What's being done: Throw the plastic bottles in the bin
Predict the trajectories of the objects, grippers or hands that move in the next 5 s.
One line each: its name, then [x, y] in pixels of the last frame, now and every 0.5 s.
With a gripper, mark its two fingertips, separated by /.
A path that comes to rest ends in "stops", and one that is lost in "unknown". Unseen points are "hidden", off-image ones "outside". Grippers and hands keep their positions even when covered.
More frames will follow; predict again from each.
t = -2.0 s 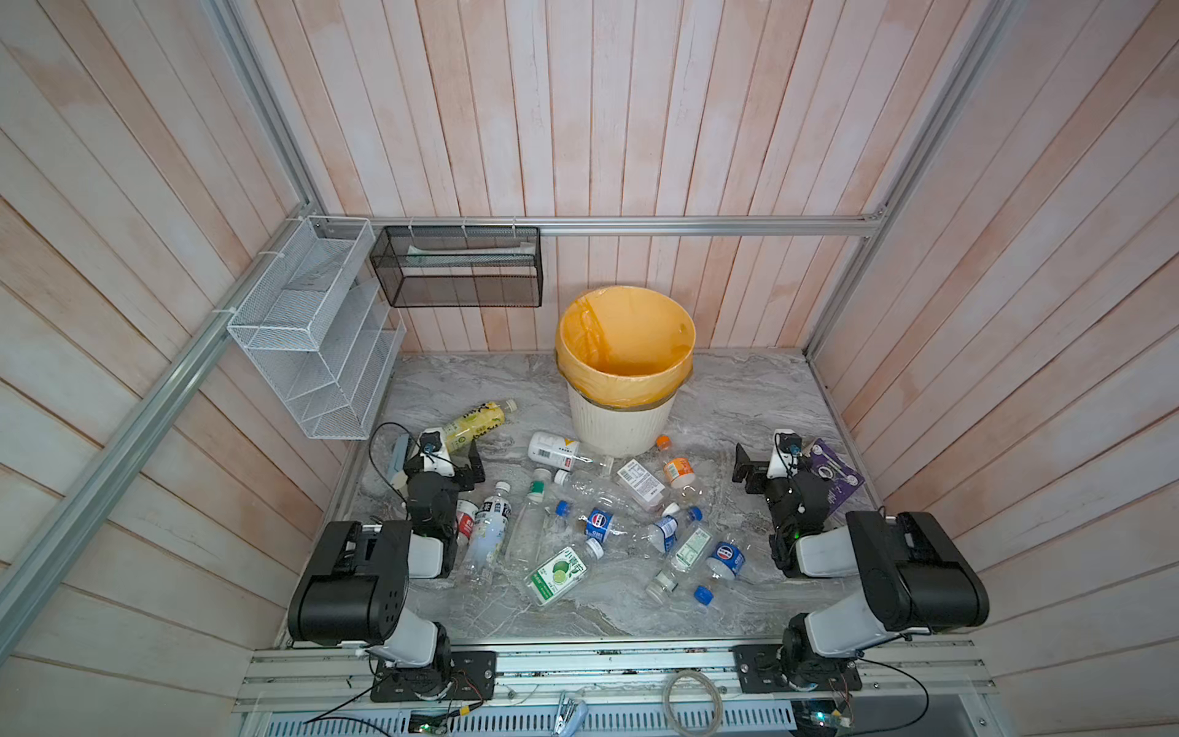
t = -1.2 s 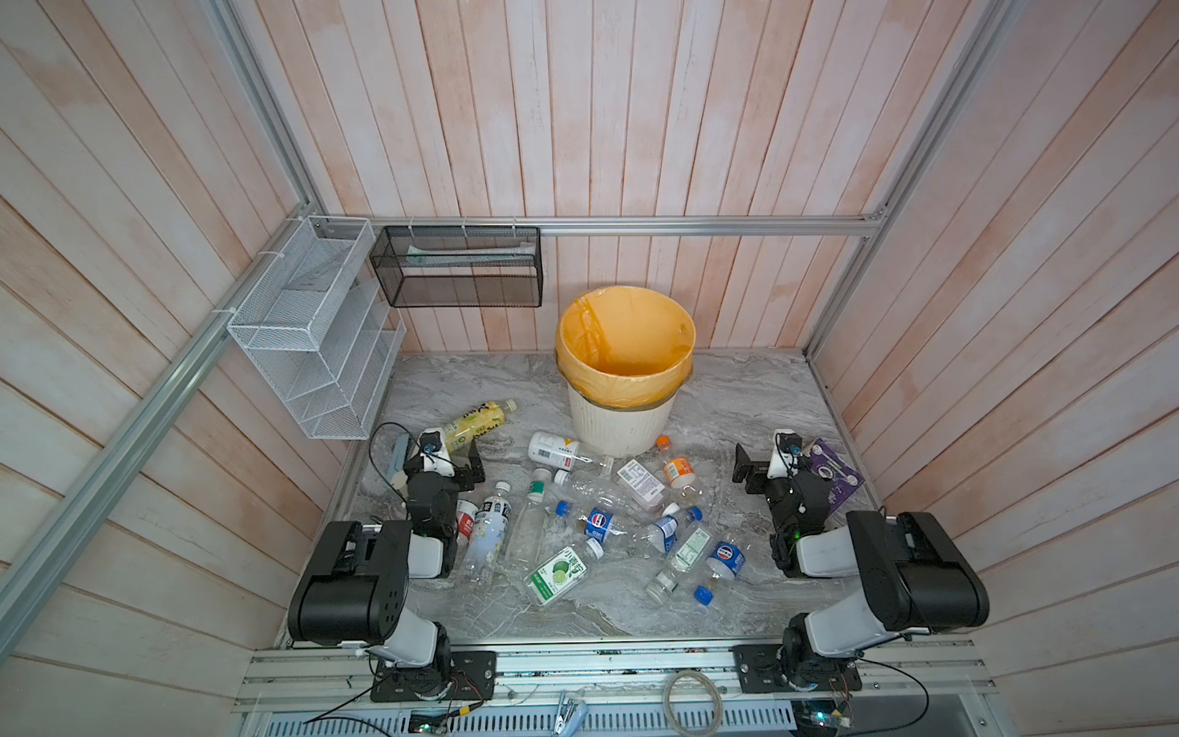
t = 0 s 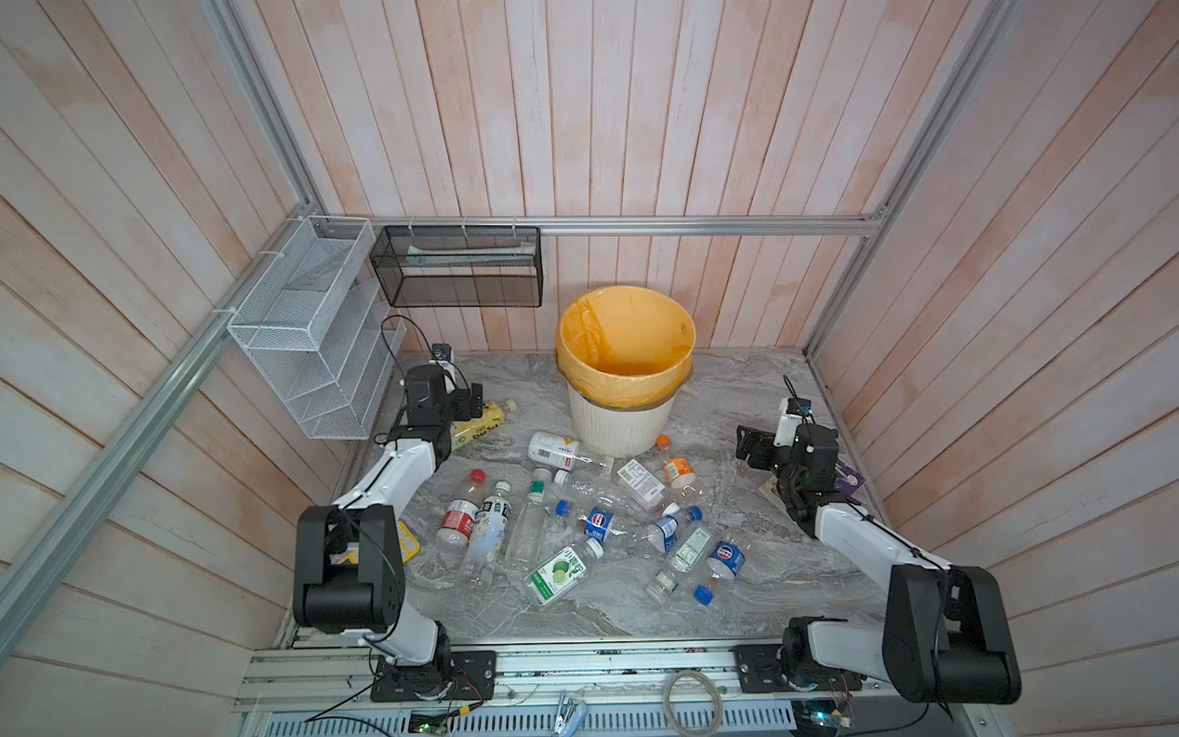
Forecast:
yellow-label bottle: [473, 424] [475, 424] [481, 426] [478, 404] [462, 336] [593, 262] hidden hidden hidden hidden hidden
orange-capped bottle: [676, 466] [676, 466] [676, 466] [676, 466] [676, 466] [676, 466] [676, 466] [676, 466] [676, 466] [680, 464] [699, 432]
left gripper: [438, 387]/[479, 385] [468, 409]/[494, 422] [472, 415]/[496, 429] [464, 396]/[491, 403] [445, 343]/[481, 339] [573, 276]/[610, 271] [548, 294]/[594, 287] [481, 367]/[524, 361] [460, 397]/[501, 390] stops
right gripper: [739, 427]/[779, 431] [739, 427]/[779, 431] [739, 427]/[779, 431] [742, 426]/[781, 430] [751, 420]/[791, 425] [742, 424]/[785, 429] [740, 430]/[780, 435] [692, 443]/[724, 440] [672, 462]/[696, 451] [670, 472]/[692, 457] [687, 443]/[713, 433]

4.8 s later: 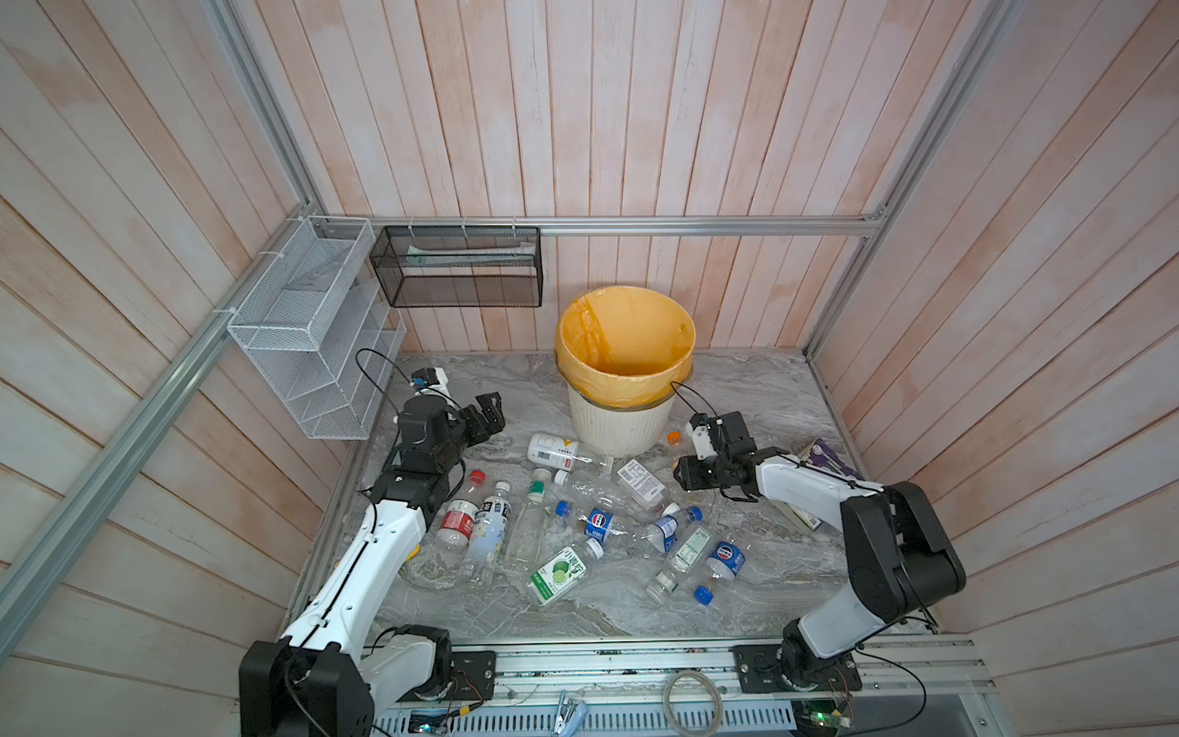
orange-capped bottle: [683, 462] [722, 387] [663, 282] hidden hidden hidden hidden hidden hidden hidden hidden
square bottle with pinkish-white label: [643, 486] [643, 486] [643, 486] [643, 486] [643, 486] [643, 486] [643, 486] [644, 485] [651, 478] [696, 454] [755, 409]
left gripper: [457, 402]/[499, 394] [463, 407]/[503, 400] [483, 418]/[518, 411] [492, 422]/[525, 415] [518, 429]/[547, 423] [517, 429]/[545, 424] [503, 427]/[533, 422] stops
right gripper: [674, 472]/[696, 457] [707, 399]/[738, 396] [651, 299]/[688, 295] [689, 331]/[730, 331] [710, 411]/[743, 407] [682, 462]/[707, 452] [640, 486]/[663, 470] [634, 490]/[658, 474] [642, 487]/[666, 473] [683, 463]/[714, 459] [731, 413]/[774, 424]

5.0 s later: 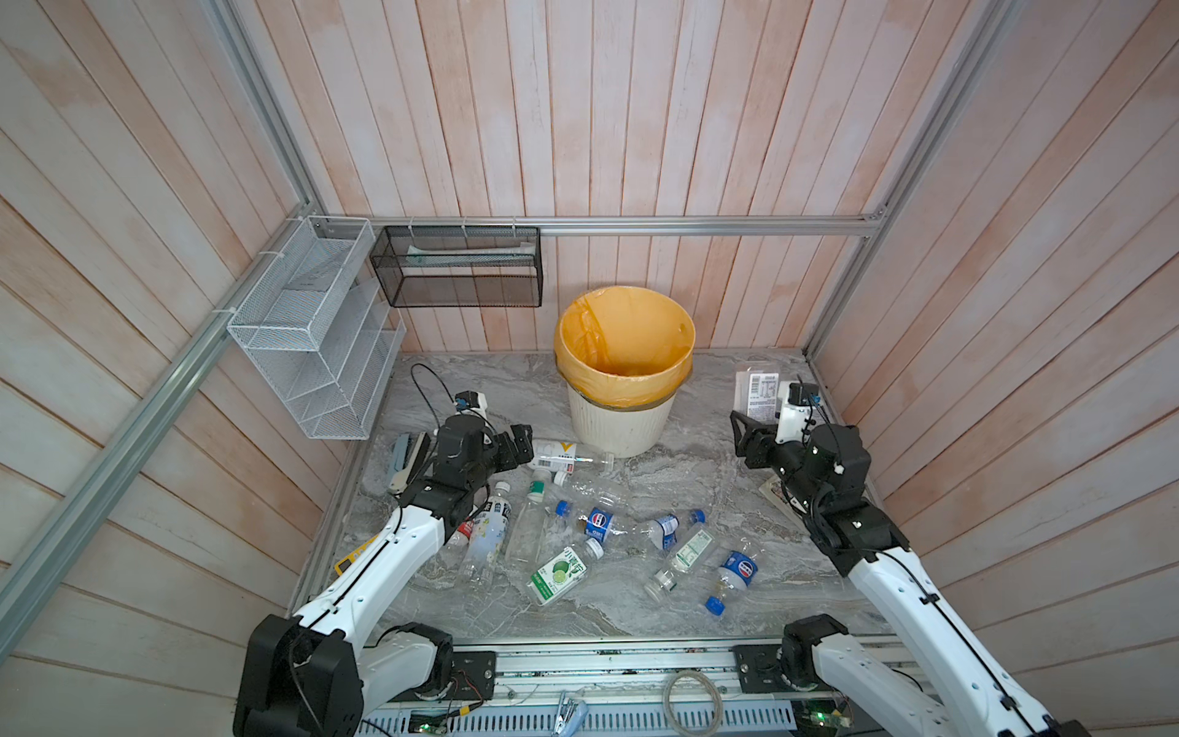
blue-label Pepsi bottle: [737, 569] [737, 569] [737, 569] [737, 569] [739, 570] [739, 567] [736, 554] [685, 506] hidden hidden hidden
left gripper: [496, 431]/[531, 426] [508, 436]/[544, 432] [539, 447]/[577, 446] [675, 516]/[706, 533] [750, 563]/[771, 590] [748, 560]/[766, 588] [732, 544]/[755, 566] [669, 505]/[701, 511] [620, 392]/[662, 385] [602, 340]/[651, 334] [566, 402]/[614, 398]
right gripper: [731, 413]/[774, 424] [714, 362]/[758, 370] [718, 345]/[763, 351] [785, 421]/[823, 434] [803, 437]/[842, 452] [798, 433]/[840, 448] [795, 432]/[838, 446] [782, 429]/[827, 442] [753, 429]/[799, 438] [737, 433]/[783, 438] [733, 435]/[779, 441]

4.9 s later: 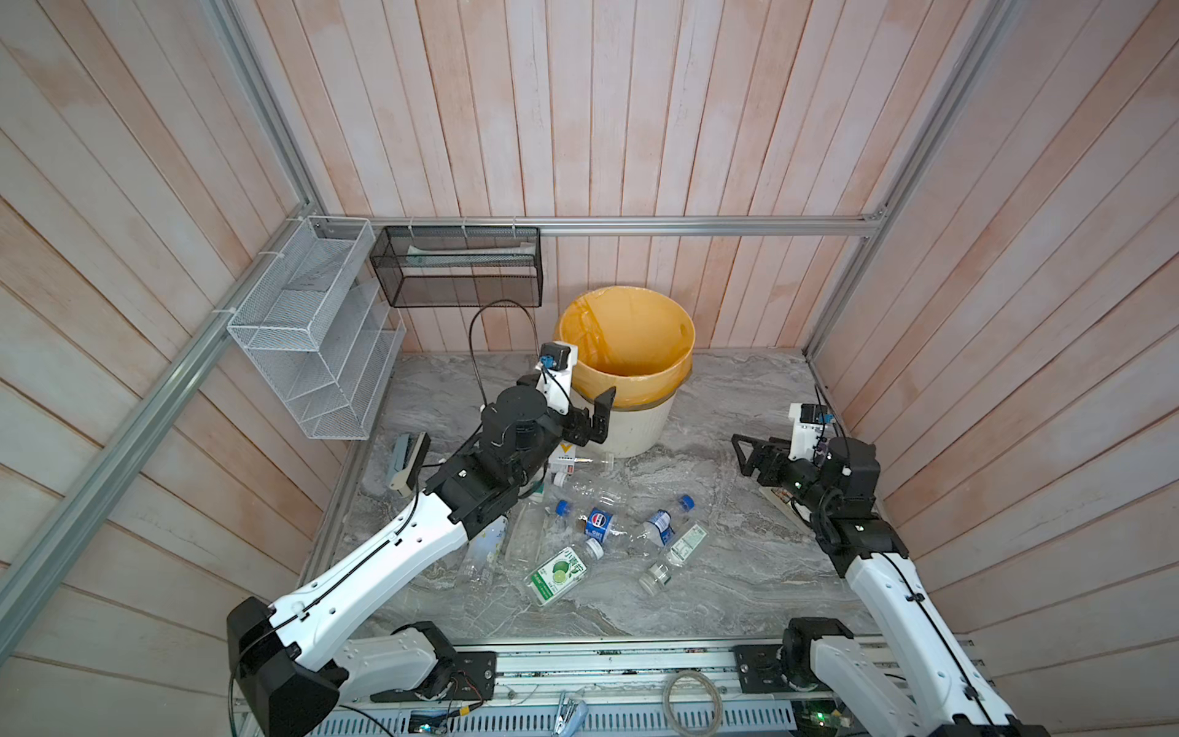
lime-label bottle: [560, 573] [560, 573] [560, 573] [563, 577] [567, 581] [577, 567] [589, 497] [602, 408] [635, 363] [628, 360] [615, 363]
left gripper: [566, 392]/[615, 387] [567, 463]/[608, 467] [569, 535]/[601, 546] [570, 560]/[601, 574] [569, 568]/[598, 582] [568, 567]/[597, 581] [571, 509]/[607, 512] [580, 413]/[622, 407] [606, 340]/[649, 332] [651, 425]/[686, 432] [695, 528]/[723, 552]
right gripper: [733, 435]/[779, 440] [733, 437]/[778, 443] [733, 440]/[778, 445] [732, 441]/[776, 447] [731, 444]/[776, 449] [732, 446]/[776, 451] [733, 447]/[776, 452] [733, 451]/[777, 457] [733, 459]/[777, 465] [741, 461]/[783, 469] [750, 461]/[788, 472]

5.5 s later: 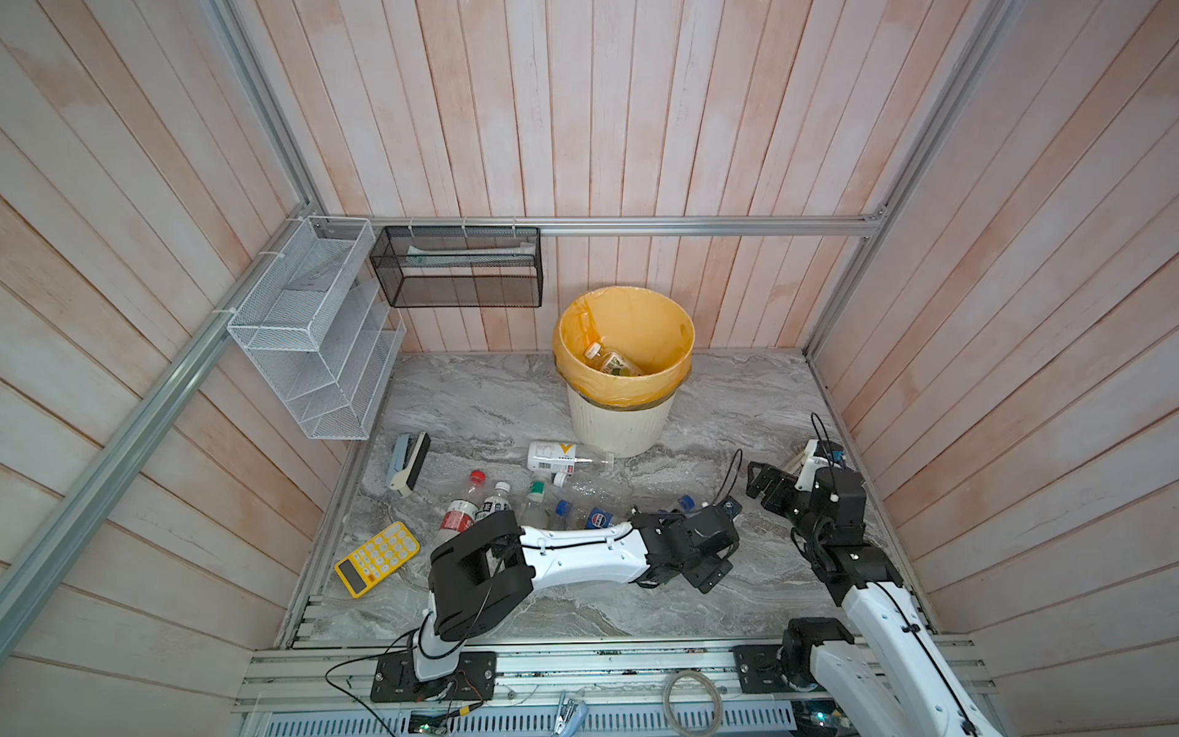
slim bottle with pale green label: hidden hidden hidden hidden hidden hidden [659, 457] [618, 333] [623, 367] stops
left gripper: [707, 544]/[731, 566] [712, 543]/[736, 563] [713, 540]/[737, 561] [707, 543]/[730, 566] [695, 552]/[718, 575] [677, 535]/[703, 552] [641, 459]/[676, 465] [604, 325]/[646, 319] [588, 338]/[637, 329] [535, 420]/[577, 414] [518, 494]/[553, 494]
right gripper: [750, 462]/[788, 474] [750, 465]/[788, 475] [751, 465]/[789, 475] [752, 464]/[790, 475] [752, 465]/[790, 475] [751, 465]/[789, 474] [744, 464]/[785, 472] [731, 464]/[775, 470] [727, 465]/[771, 471] [716, 463]/[758, 469] [711, 462]/[752, 467]

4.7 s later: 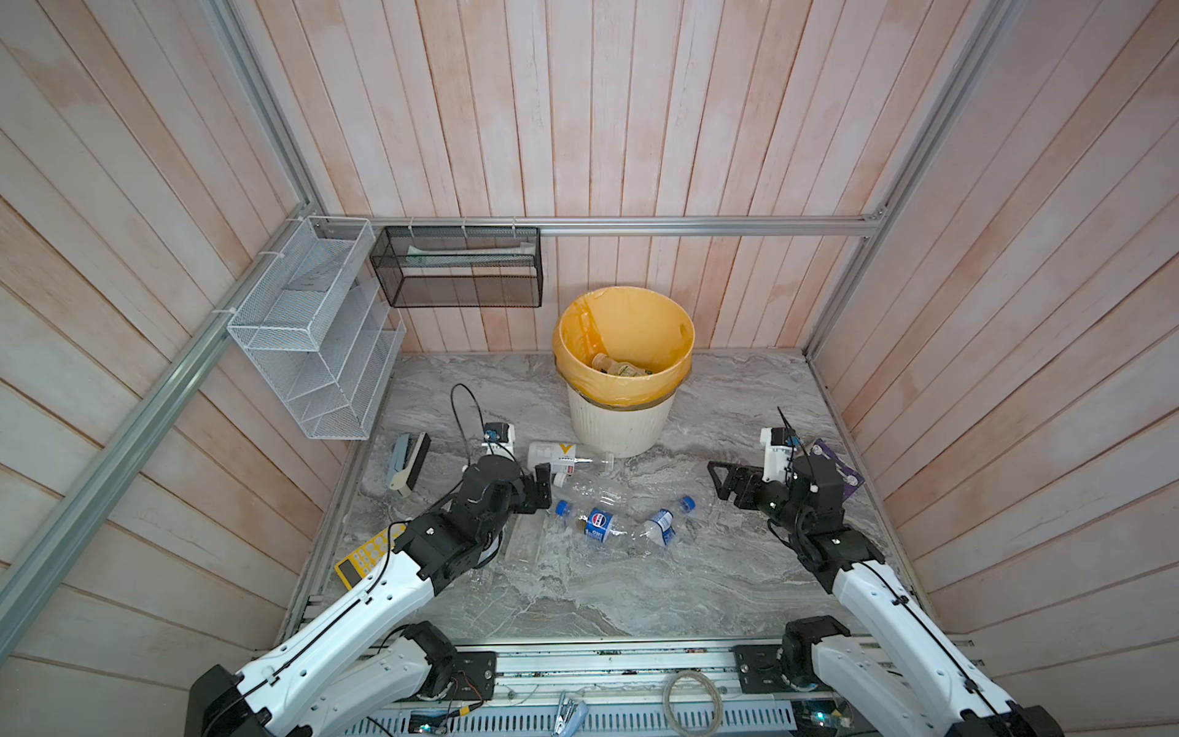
clear bottle with green neck label: [529, 521] [529, 521] [529, 521] [529, 521] [533, 499] [540, 453] [602, 323] [616, 358] stops
left gripper: [514, 468]/[551, 464] [520, 511]/[554, 513] [529, 521]/[562, 525] [529, 527]/[559, 532] [523, 514]/[552, 518] [521, 478]/[557, 474] [588, 347]/[629, 340] [586, 375]/[627, 373] [522, 454]/[559, 450] [504, 498]/[538, 501] [504, 513]/[536, 518]

